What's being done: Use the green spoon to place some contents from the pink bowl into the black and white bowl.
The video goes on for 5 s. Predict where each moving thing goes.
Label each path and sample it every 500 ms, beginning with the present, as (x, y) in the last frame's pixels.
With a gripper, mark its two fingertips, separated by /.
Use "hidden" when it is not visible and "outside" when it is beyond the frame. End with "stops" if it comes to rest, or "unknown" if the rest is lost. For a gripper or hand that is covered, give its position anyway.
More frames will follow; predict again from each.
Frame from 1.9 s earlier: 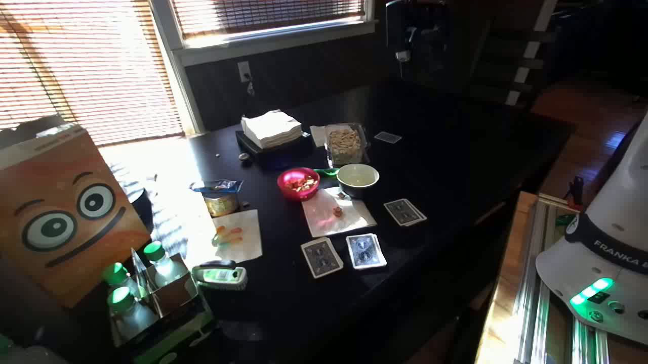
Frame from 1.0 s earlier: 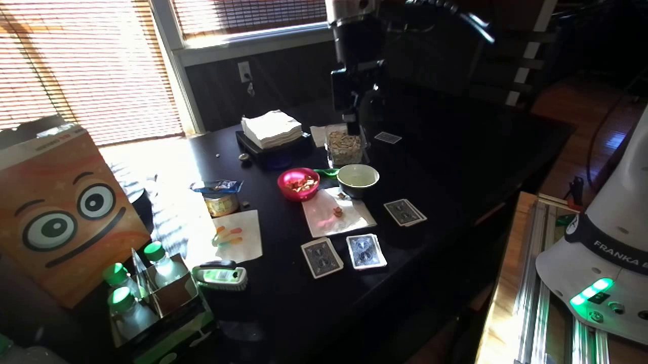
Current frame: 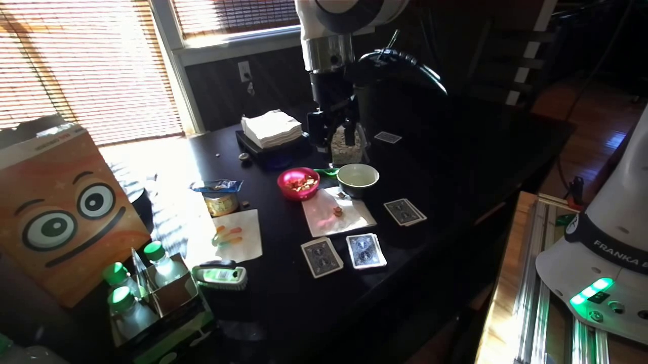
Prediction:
small pale snack piece: (307, 183) (307, 183) (307, 183) (307, 183) (307, 183) (307, 183) (307, 183) (307, 183) (301, 182) (297, 183) (295, 188)
gripper: (349, 145)/(328, 161) (335, 149)/(313, 162) (324, 155)/(302, 168) (324, 154)/(302, 167) (327, 158)/(306, 170) (321, 156)/(301, 168) (315, 157)/(296, 169) (309, 164)/(299, 171) (303, 168)/(302, 169) (301, 167)/(300, 167) (298, 172)/(297, 173)

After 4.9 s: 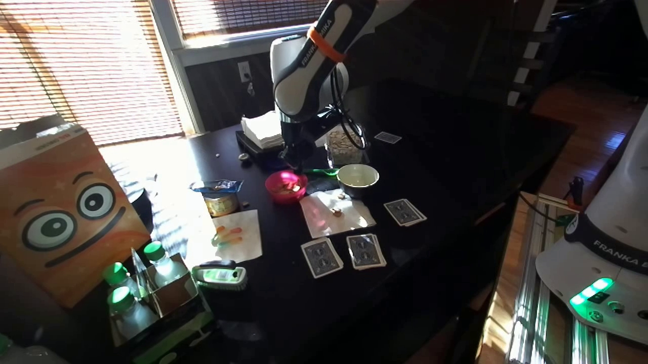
green plastic spoon: (317, 171) (317, 171) (317, 171) (317, 171) (317, 171) (317, 171) (317, 171) (317, 171) (316, 170) (309, 165) (287, 153)
gripper: (298, 172)/(297, 173) (299, 170)/(292, 176) (303, 155)/(287, 167) (305, 152)/(288, 166) (310, 148)/(297, 162) (315, 154)/(304, 167) (315, 158)/(307, 170) (314, 165)/(310, 173) (312, 167)/(310, 170) (306, 165)/(304, 167) (282, 151)/(280, 153)

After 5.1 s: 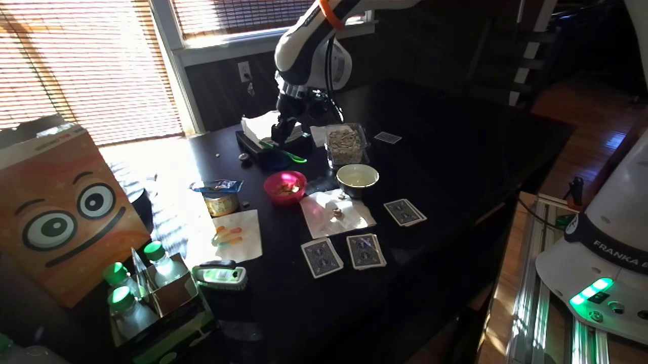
green plastic spoon: (283, 152) (264, 157) (264, 161) (264, 162) (260, 159) (259, 161) (262, 168) (263, 173) stops
gripper: (279, 149)/(276, 151) (260, 154)/(258, 155) (260, 158)/(258, 160) (259, 158)/(257, 160) (253, 153)/(251, 154) (255, 160)/(254, 162) (254, 167)/(253, 169) (256, 171)/(256, 174) stops

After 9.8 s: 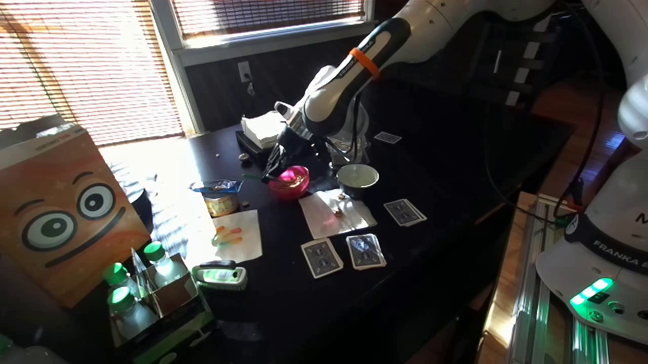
green plastic spoon: (270, 180) (272, 179) (273, 179) (273, 179) (274, 178) (274, 177) (273, 170) (277, 157) (290, 146) (306, 141) (315, 138)
small pale snack piece: (299, 180) (301, 178) (301, 177) (302, 176) (302, 175) (302, 176) (301, 169) (304, 156) (318, 149) (334, 146) (345, 148)
gripper: (264, 178)/(264, 182) (267, 177)/(267, 181) (265, 176)/(265, 180) (267, 178)/(267, 181) (268, 177)/(268, 181) (268, 175)/(268, 179) (268, 171)/(268, 175) (269, 155)/(269, 159) (285, 143)/(284, 146) (301, 140)/(299, 142) (309, 136)/(308, 138)

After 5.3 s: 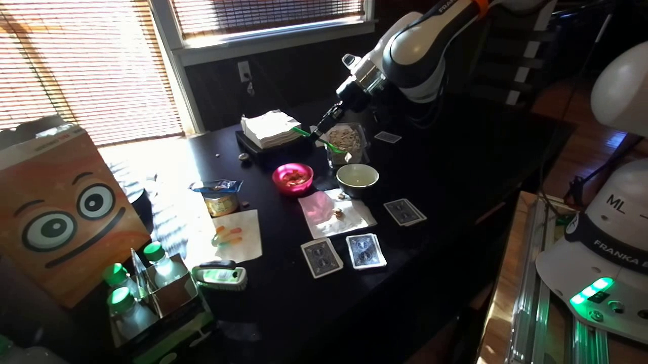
green plastic spoon: (319, 140) (318, 141) (321, 141) (322, 138) (322, 136) (324, 132) (327, 127) (328, 127) (327, 124) (329, 119) (319, 117)
gripper: (312, 138)/(311, 140) (311, 139)/(310, 140) (314, 139)/(313, 140) (316, 138)/(315, 139) (316, 135)/(315, 135) (317, 130)/(317, 130) (321, 127)/(321, 126) (322, 127)/(322, 126) (320, 125)/(321, 124) (323, 117)/(324, 115) (315, 116)/(316, 115)

